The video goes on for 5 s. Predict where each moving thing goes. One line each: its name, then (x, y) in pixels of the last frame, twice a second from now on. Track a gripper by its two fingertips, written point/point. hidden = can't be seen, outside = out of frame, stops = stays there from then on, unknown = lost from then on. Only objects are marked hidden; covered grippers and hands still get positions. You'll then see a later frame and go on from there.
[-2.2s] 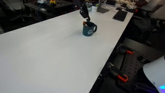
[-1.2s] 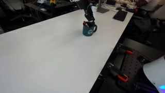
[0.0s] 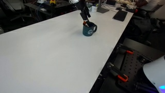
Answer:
gripper: (89, 18)/(89, 23) (88, 22)/(88, 26) (88, 22)/(88, 25) (88, 21)/(88, 26) (88, 22)/(88, 26) (88, 22)/(87, 26) (87, 19)/(86, 24) (92, 13)/(90, 18) (91, 16)/(89, 21) (91, 19)/(89, 24) (90, 21)/(90, 26)

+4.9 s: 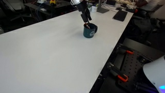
brown Expo marker: (89, 28) (89, 28) (89, 29) (89, 29) (89, 28) (89, 28) (89, 28) (89, 25) (89, 19) (89, 16) (86, 20)
gripper: (90, 20)/(89, 25) (91, 23)/(90, 26) (90, 23)/(89, 26) (87, 21)/(86, 26) (86, 23)/(86, 26) (86, 24)/(86, 25) (86, 24)/(86, 25) (86, 23)/(86, 25) (86, 15)/(85, 16) (87, 6)/(87, 8) (82, 16)/(82, 18)

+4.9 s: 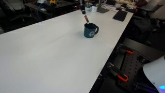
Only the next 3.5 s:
brown Expo marker: (86, 18) (85, 26) (81, 25) (76, 25) (74, 26) (75, 28) (77, 30) (79, 31)
gripper: (83, 12)/(83, 13) (79, 26)/(80, 27) (74, 26)/(75, 28) (70, 26)/(71, 27) (68, 28)/(69, 30) (70, 30)/(72, 31) (73, 32)/(74, 33) (74, 31)/(77, 34)

